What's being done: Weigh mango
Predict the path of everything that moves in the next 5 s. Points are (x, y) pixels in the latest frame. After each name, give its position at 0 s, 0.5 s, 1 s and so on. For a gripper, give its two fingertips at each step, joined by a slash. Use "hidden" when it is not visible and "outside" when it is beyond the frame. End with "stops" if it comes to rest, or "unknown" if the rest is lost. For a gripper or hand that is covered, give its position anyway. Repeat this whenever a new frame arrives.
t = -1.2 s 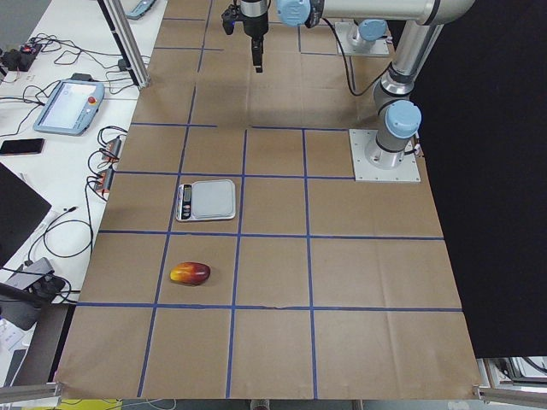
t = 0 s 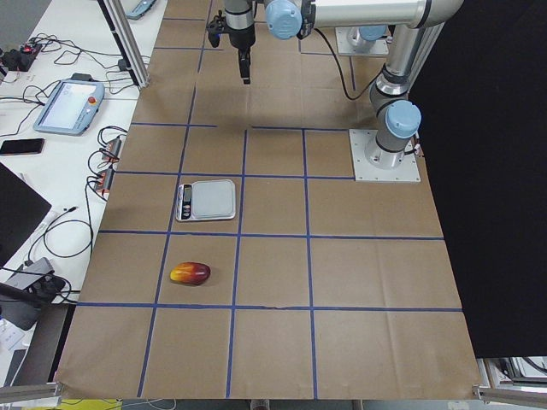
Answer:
red-yellow mango: (191, 273) (191, 273) (191, 273) (191, 273) (191, 273) (191, 273) (191, 273) (191, 275) (192, 276) (186, 251) (184, 222)
robot's left gripper: (247, 84)/(248, 66) (212, 123)/(213, 102) (176, 191)/(184, 167) (170, 247)/(181, 221) (178, 272)/(188, 245) (184, 282)/(192, 256) (189, 285)/(195, 258) (193, 286)/(198, 260) (198, 287)/(201, 269) (193, 274)/(197, 255) (183, 222)/(187, 205)

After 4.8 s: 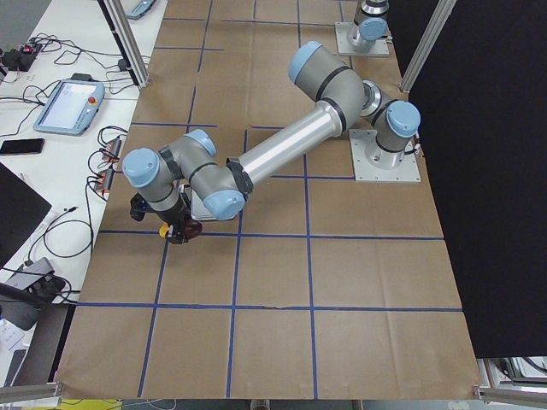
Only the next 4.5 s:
red-yellow mango: (181, 229) (191, 208) (201, 187) (205, 185) (206, 190) stops
robot's left gripper: (186, 241)/(190, 223) (186, 200)/(189, 183) (207, 190)/(208, 174) (210, 196)/(211, 181) (212, 201)/(213, 185) (210, 201)/(210, 181) (207, 182)/(208, 161) (222, 120)/(222, 102) (251, 93)/(250, 74) (261, 81)/(260, 63)

